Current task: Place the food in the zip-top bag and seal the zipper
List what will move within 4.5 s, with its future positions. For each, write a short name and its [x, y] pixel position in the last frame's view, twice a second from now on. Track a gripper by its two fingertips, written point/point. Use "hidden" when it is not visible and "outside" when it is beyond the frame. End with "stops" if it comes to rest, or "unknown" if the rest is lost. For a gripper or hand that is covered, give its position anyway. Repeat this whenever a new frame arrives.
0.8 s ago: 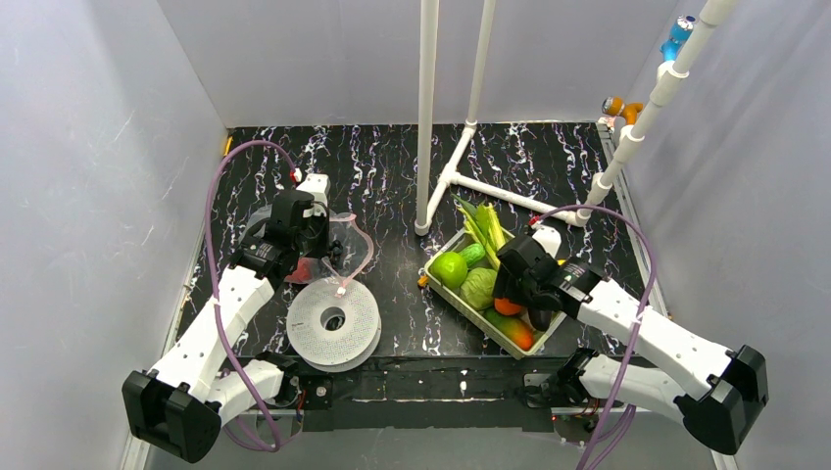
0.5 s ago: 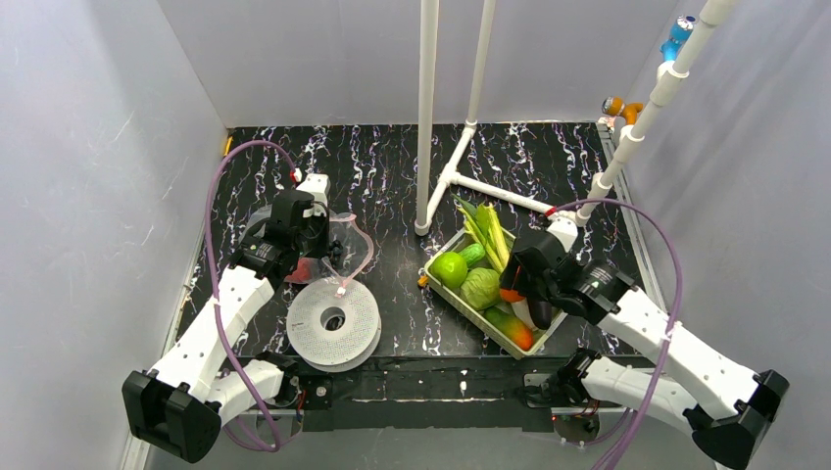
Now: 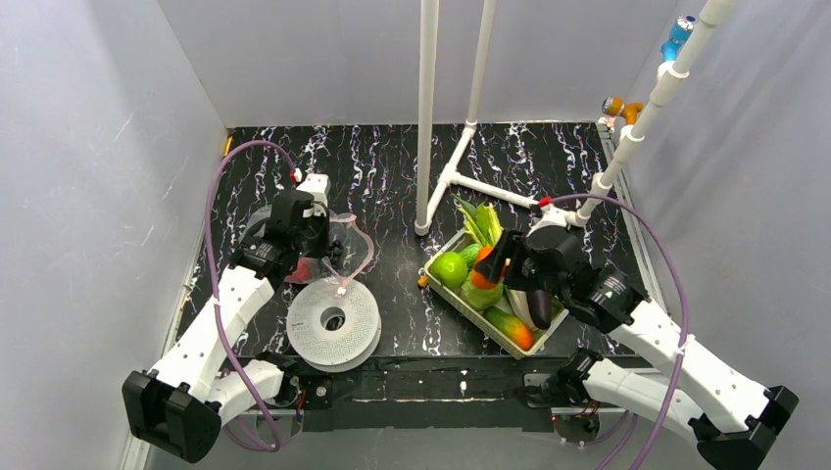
orange fruit: [488, 267] [399, 280] [361, 259] [338, 244] [333, 243] [337, 250] [340, 252] stops
robot's right gripper: [477, 264]/[501, 269] [392, 276]/[410, 278] [346, 251]/[365, 251] [327, 242]/[348, 241] [315, 237]/[336, 237] [329, 241]/[358, 240] [356, 251]/[380, 250] [362, 259]/[376, 259] [356, 251]/[363, 251] [368, 234]/[368, 234]

